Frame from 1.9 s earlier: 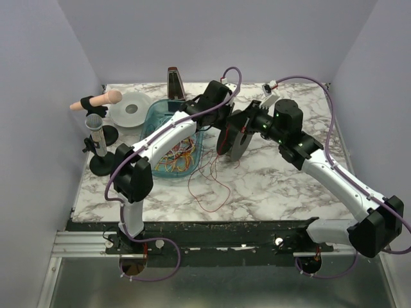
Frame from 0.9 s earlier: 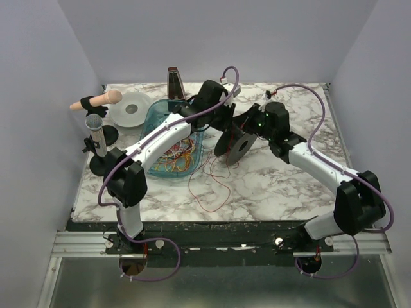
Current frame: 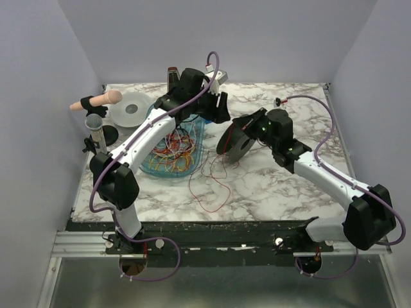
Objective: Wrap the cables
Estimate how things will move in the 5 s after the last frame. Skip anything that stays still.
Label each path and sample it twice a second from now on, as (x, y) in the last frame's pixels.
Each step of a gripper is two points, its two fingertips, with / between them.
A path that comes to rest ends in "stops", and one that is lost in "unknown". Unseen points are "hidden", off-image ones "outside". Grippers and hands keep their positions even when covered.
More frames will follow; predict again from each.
dark grey spool: (236, 141) (237, 137) (238, 135) (247, 129) (256, 123) (260, 118) (253, 124) (241, 141) (242, 145) (245, 149) (247, 150)
thin red wire: (214, 173) (214, 173) (215, 172) (216, 171) (218, 169) (221, 174) (222, 175) (218, 172) stops
robot's left gripper: (220, 114)/(231, 119) (226, 114)/(238, 126) (231, 119)/(240, 128) (234, 119)/(241, 126) (239, 103)/(250, 114) (250, 95)/(262, 106) (246, 114)/(246, 114) (234, 137)/(234, 137) (234, 138)/(238, 139) (237, 138)/(240, 139) (239, 141)/(241, 141)
robot's right gripper: (235, 119)/(235, 119) (245, 120)/(245, 120) (243, 120)/(243, 120) (247, 119)/(247, 119) (260, 121)/(260, 121) (272, 139)/(272, 139) (271, 131)/(271, 131) (248, 125)/(248, 125) (243, 126)/(243, 126) (248, 125)/(248, 125) (249, 126)/(249, 126)

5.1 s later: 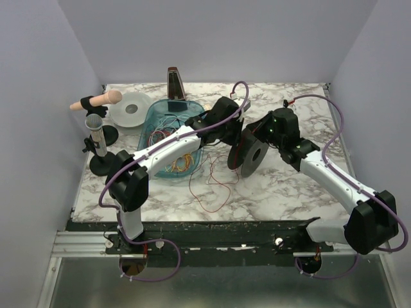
dark grey spool: (248, 150) (249, 151) (253, 154) (251, 157) (249, 158) (250, 158) (250, 157) (249, 154) (247, 144) (240, 101) (222, 52)
thin red wire: (216, 175) (217, 175) (218, 176) (218, 176) (218, 176) (218, 176) (218, 176) (217, 175) (216, 174) (213, 167) (207, 150)
robot's left gripper: (239, 141)/(241, 141) (240, 141)/(243, 142) (243, 144)/(243, 144) (245, 144)/(245, 144) (248, 142)/(254, 146) (249, 141)/(257, 146) (241, 143)/(251, 151) (246, 146)/(246, 146) (241, 141)/(241, 141) (236, 93)/(236, 93) (209, 47)/(209, 47)
robot's right gripper: (249, 126)/(249, 126) (253, 128)/(253, 128) (260, 129)/(260, 129) (256, 134)/(256, 134) (256, 139)/(256, 139) (256, 139)/(256, 139) (255, 139)/(255, 139) (253, 137)/(253, 137) (250, 125)/(263, 131) (239, 154)/(253, 149) (209, 174)/(223, 161)

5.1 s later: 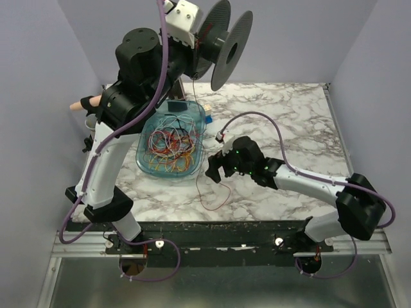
dark grey spool: (219, 46) (211, 47) (214, 53) (223, 72) (210, 141) (215, 143) (224, 99) (219, 78) (213, 62) stops
thin red wire: (206, 148) (205, 148) (209, 146) (229, 137) (254, 152) (262, 153) (251, 143) (247, 137) stops
robot's left gripper: (203, 44)/(203, 44) (194, 45)/(194, 45) (195, 48)/(195, 48) (205, 62)/(205, 62) (202, 151)/(202, 151) (210, 131)/(210, 131) (211, 91)/(211, 91) (202, 72)/(202, 72) (191, 58)/(191, 58) stops
robot's right gripper: (207, 172)/(221, 160) (224, 191)/(237, 185) (234, 185)/(234, 185) (295, 144)/(295, 144) (366, 53)/(366, 53) (289, 99)/(301, 97) (221, 173)/(230, 154) (204, 165)/(212, 145) (196, 162)/(206, 147) (202, 166)/(207, 147) (200, 157)/(203, 139)

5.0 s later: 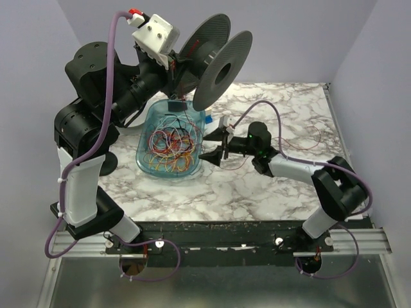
dark grey spool: (213, 62) (209, 76) (210, 131) (214, 137) (234, 94) (240, 79) (240, 60) (235, 53) (234, 53) (226, 71) (220, 110)
thin red wire: (245, 137) (248, 135) (261, 126) (260, 128) (244, 157) (235, 153) (230, 128) (236, 127) (238, 128) (252, 129) (248, 125)
robot's left gripper: (191, 60)/(191, 60) (187, 68)/(187, 68) (201, 128)/(201, 128) (206, 129)/(206, 129) (223, 87)/(223, 87) (224, 74)/(224, 74) (218, 55)/(218, 55) (210, 48)/(210, 48) (210, 47)/(210, 47) (205, 64)/(205, 64) (200, 146)/(200, 146)
robot's right gripper: (199, 157)/(202, 139) (216, 137)/(216, 137) (265, 90)/(265, 90) (248, 92)/(248, 92) (210, 137)/(210, 137) (215, 139)/(215, 139) (209, 148)/(213, 143) (219, 165)/(231, 152) (230, 165)/(241, 151) (254, 141)/(254, 141) (283, 106)/(283, 106)

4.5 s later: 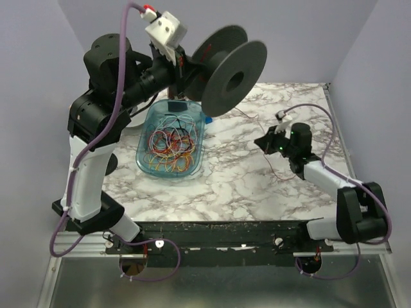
dark grey spool: (225, 71) (220, 110) (222, 133) (243, 91) (232, 67) (230, 55) (233, 54) (232, 53) (231, 52) stops
thin red wire: (252, 130) (248, 125) (245, 119) (244, 107) (233, 124) (226, 121) (223, 103) (225, 110) (227, 117) (223, 116) (217, 115)
robot's left gripper: (205, 65)/(205, 65) (200, 147)/(200, 147) (217, 125)/(217, 125) (238, 78)/(238, 78) (216, 62)/(216, 62) (215, 48)/(215, 48) (219, 47)/(219, 47) (218, 47)/(218, 47) (208, 49)/(208, 49) (206, 48)/(206, 48) (204, 47)/(204, 47)
robot's right gripper: (255, 140)/(255, 140) (283, 106)/(283, 106) (248, 113)/(248, 113) (217, 140)/(217, 140) (222, 129)/(222, 129) (202, 135)/(202, 135) (203, 142)/(203, 142) (212, 147)/(213, 146) (209, 149)/(218, 139) (213, 161)/(225, 144) (221, 159)/(234, 147)

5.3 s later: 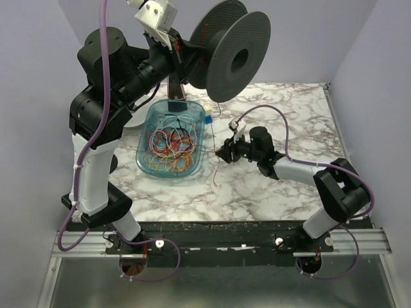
dark grey spool: (229, 51) (219, 90) (200, 143) (215, 119) (242, 86) (247, 56) (247, 81) (225, 140) (233, 134) (237, 114) (241, 83)
thin red wire: (215, 115) (220, 122) (241, 124) (249, 122) (236, 127) (227, 120) (241, 125) (245, 144) (247, 150) (235, 123) (232, 99)
robot's left gripper: (205, 48)/(205, 48) (204, 85)/(204, 85) (192, 143)/(192, 143) (212, 112)/(212, 112) (235, 77)/(235, 77) (232, 48)/(232, 48) (233, 71)/(233, 71) (220, 130)/(220, 130) (225, 125)/(225, 125) (228, 108)/(228, 108) (229, 79)/(229, 79)
robot's right gripper: (216, 152)/(221, 147) (249, 118)/(249, 118) (285, 92)/(285, 92) (273, 104)/(273, 104) (232, 125)/(232, 125) (219, 148)/(219, 148) (251, 134)/(251, 134) (263, 132)/(263, 132) (257, 141)/(257, 141) (245, 128)/(245, 128) (253, 152)/(264, 139)

